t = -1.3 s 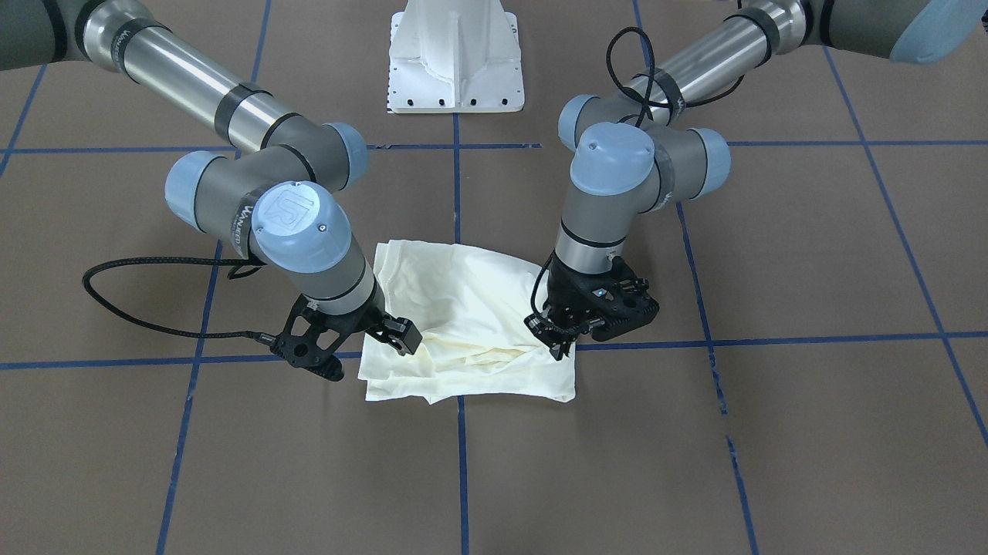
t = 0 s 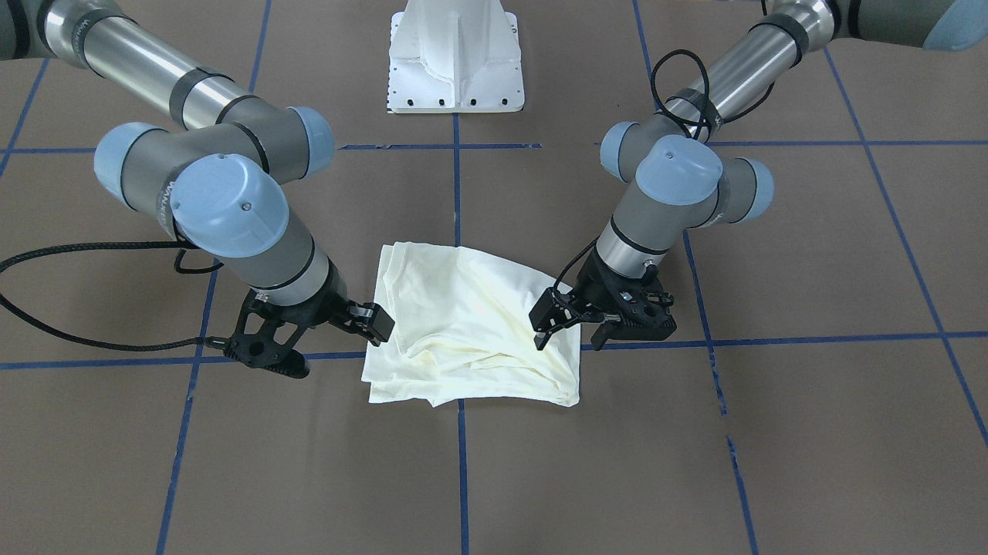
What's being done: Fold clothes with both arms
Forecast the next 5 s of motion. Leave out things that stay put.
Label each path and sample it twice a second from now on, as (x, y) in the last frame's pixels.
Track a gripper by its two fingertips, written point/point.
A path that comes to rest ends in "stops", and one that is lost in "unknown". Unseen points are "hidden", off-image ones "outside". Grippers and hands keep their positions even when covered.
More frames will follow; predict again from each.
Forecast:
robot's left gripper: (589, 346)/(536, 344) (568, 335)/(519, 326) (555, 321)/(507, 307) (553, 311)/(506, 294) (554, 283)/(510, 264) (536, 249)/(494, 230) (520, 203)/(480, 185) (519, 185)/(479, 168) (584, 213)/(544, 196) (739, 262)/(694, 242) (948, 287)/(884, 271)
robot's right gripper: (373, 338)/(315, 322) (329, 338)/(267, 322) (315, 343)/(253, 327) (312, 344)/(250, 328) (306, 347)/(244, 330) (299, 349)/(237, 331) (290, 351)/(228, 334) (281, 353)/(217, 338) (245, 334)/(178, 326) (148, 316)/(76, 316) (32, 276)/outside

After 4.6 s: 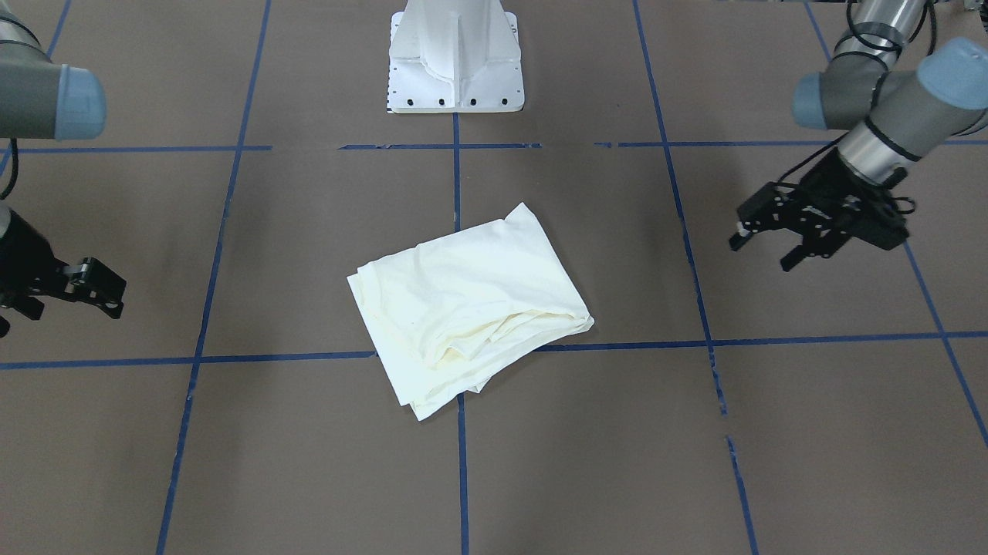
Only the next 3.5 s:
robot's left gripper: (780, 269)/(733, 249) outside/(925, 271) outside outside outside outside stops
robot's right gripper: (120, 312)/(47, 313) (11, 266)/outside outside outside outside outside outside outside

